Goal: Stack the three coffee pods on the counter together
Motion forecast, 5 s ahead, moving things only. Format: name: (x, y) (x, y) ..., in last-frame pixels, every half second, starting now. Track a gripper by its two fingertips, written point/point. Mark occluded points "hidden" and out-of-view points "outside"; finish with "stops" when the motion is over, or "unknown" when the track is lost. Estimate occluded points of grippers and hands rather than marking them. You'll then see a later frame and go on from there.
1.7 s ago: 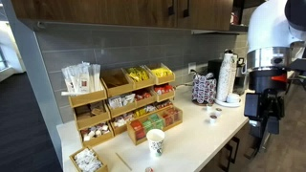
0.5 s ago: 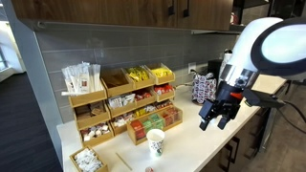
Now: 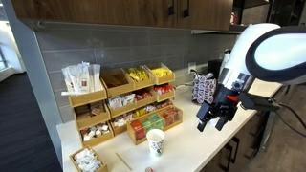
gripper: (217, 129)/(201, 130) (219, 128)/(202, 130) (220, 118)/(206, 123) (216, 111)/(204, 115) (217, 110)/(205, 113) (218, 110)/(206, 114) (220, 111)/(210, 116) (220, 115)/(212, 120) (218, 116)/(211, 120) (216, 117)/(212, 119) (217, 115)/(213, 117)

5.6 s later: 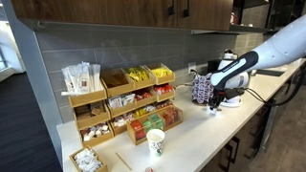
white coffee pod with dark red lid: (213, 110) (217, 105) (219, 105) stops
gripper: (217, 108)/(212, 110) (220, 101)/(215, 103) (223, 103)/(217, 105) (223, 105)/(217, 107) (223, 104)/(215, 107) (222, 101)/(212, 105) (215, 102)/(205, 105) (213, 102)/(204, 105) (213, 103)/(204, 106) stops

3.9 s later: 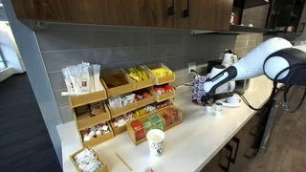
white coffee pod with brown lid: (209, 107) (209, 106) (209, 104) (210, 102) (213, 101) (217, 101) (219, 100) stops
gripper: (213, 103)/(204, 105) (212, 105)/(205, 107) (212, 104)/(206, 106) (212, 99)/(206, 100) (215, 94)/(209, 95) (220, 94)/(215, 96) (221, 98)/(216, 100) stops

